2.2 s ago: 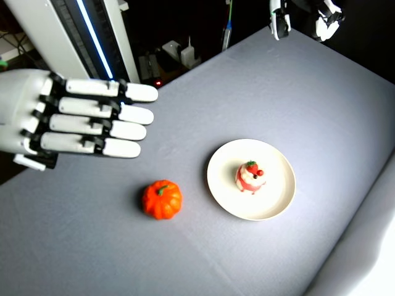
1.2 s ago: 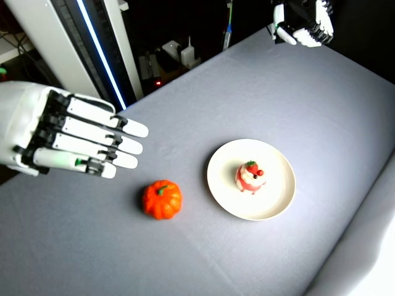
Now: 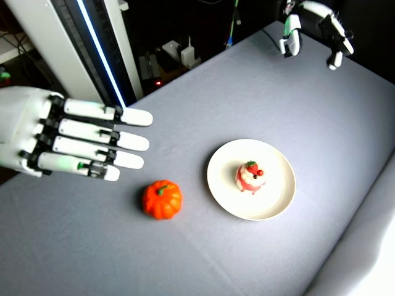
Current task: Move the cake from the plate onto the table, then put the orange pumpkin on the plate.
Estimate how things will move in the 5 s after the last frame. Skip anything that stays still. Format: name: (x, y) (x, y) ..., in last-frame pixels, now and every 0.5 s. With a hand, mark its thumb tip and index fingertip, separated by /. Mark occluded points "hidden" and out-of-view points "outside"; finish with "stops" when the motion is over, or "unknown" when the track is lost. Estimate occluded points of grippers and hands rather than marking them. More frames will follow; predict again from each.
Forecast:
left robot hand: (112, 128)/(152, 119) (111, 129)/(151, 122) (110, 130)/(149, 125) (110, 132)/(150, 128) (111, 135)/(151, 132) (112, 137)/(153, 134) (115, 138)/(157, 135) (117, 139)/(159, 136) (120, 138)/(162, 135) (123, 137)/(165, 134) (124, 136)/(166, 133)
right robot hand: (285, 55)/(331, 68) (278, 64)/(342, 81) (272, 74)/(353, 93) (271, 91)/(347, 118) (274, 114)/(329, 151) (279, 133)/(316, 179) (270, 144)/(305, 191) (259, 155)/(283, 200) (257, 160)/(273, 203) (256, 163)/(270, 206) (250, 165)/(268, 209)

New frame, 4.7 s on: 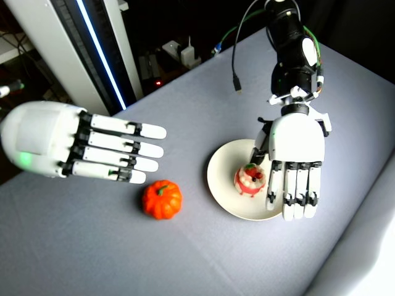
red and white toy cake: (249, 180) (249, 181) (249, 185) (251, 193) (248, 201) (243, 197) stops
round white plate: (251, 179) (251, 179) (249, 180) (244, 182) (241, 185) (239, 180) stops
right robot hand: (253, 165)/(270, 210) (249, 165)/(267, 208) (249, 166)/(266, 205) (257, 168)/(269, 201) (253, 163)/(271, 205) (249, 153)/(273, 204) (245, 157)/(263, 208) (242, 162)/(252, 212) (239, 166)/(244, 215) (237, 172)/(239, 217) (235, 178)/(235, 219)

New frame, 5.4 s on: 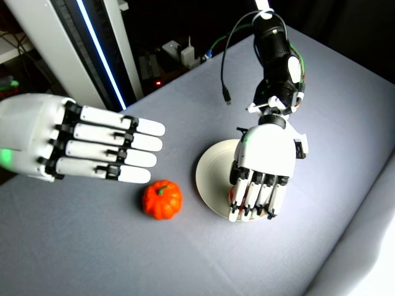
red and white toy cake: (244, 197) (247, 191) (258, 178) (274, 158) (286, 137) (298, 116) (292, 97) (283, 89) (283, 95) (287, 99) (287, 99)
round white plate: (239, 180) (240, 180) (243, 177) (246, 174) stops
right robot hand: (233, 183)/(232, 221) (232, 182)/(236, 208) (240, 174)/(248, 194) (255, 156)/(265, 175) (267, 137)/(279, 151) (279, 118)/(293, 127) (274, 99)/(290, 107) (267, 91)/(284, 98) (263, 91)/(292, 109) (265, 84)/(312, 106) (278, 58)/(349, 66)

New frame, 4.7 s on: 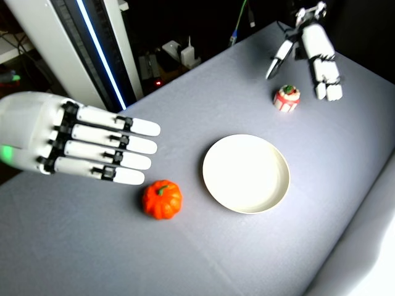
orange pumpkin: (162, 199) (162, 199) (162, 199) (162, 199) (162, 199) (161, 198) (157, 188) hidden hidden (228, 147) hidden
left robot hand: (121, 127)/(160, 130) (122, 130)/(159, 135) (128, 137)/(165, 149) (142, 164)/(188, 186) (150, 180)/(194, 200) (152, 181)/(193, 203) (152, 170)/(183, 195) (177, 146)/(207, 163) (204, 136)/(233, 147) (231, 128)/(260, 136) (238, 136)/(267, 146)
right robot hand: (268, 78)/(320, 99) (282, 46)/(359, 47) (287, 26)/(364, 16) (284, 31)/(361, 20) (285, 31)/(361, 22) (284, 33)/(358, 25) (285, 35)/(346, 20) (282, 36)/(353, 26) (282, 37)/(354, 29) (283, 39)/(354, 31) (275, 48)/(348, 47)

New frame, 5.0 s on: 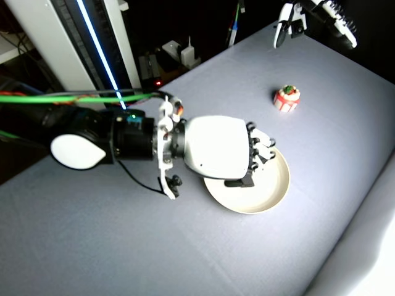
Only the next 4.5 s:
left robot hand: (238, 136)/(267, 146) (231, 151)/(260, 162) (231, 144)/(261, 154) (230, 137)/(262, 145) (228, 135)/(267, 148) (226, 135)/(274, 158) (227, 132)/(276, 150) (223, 132)/(269, 143) (188, 144)/(234, 160) (167, 151)/(213, 170)
right robot hand: (275, 48)/(348, 47) (268, 60)/(339, 69) (269, 61)/(338, 70) (269, 61)/(337, 71) (268, 62)/(335, 73) (267, 63)/(333, 74) (267, 62)/(337, 73) (269, 59)/(343, 67) (279, 50)/(349, 47) (285, 44)/(353, 36)

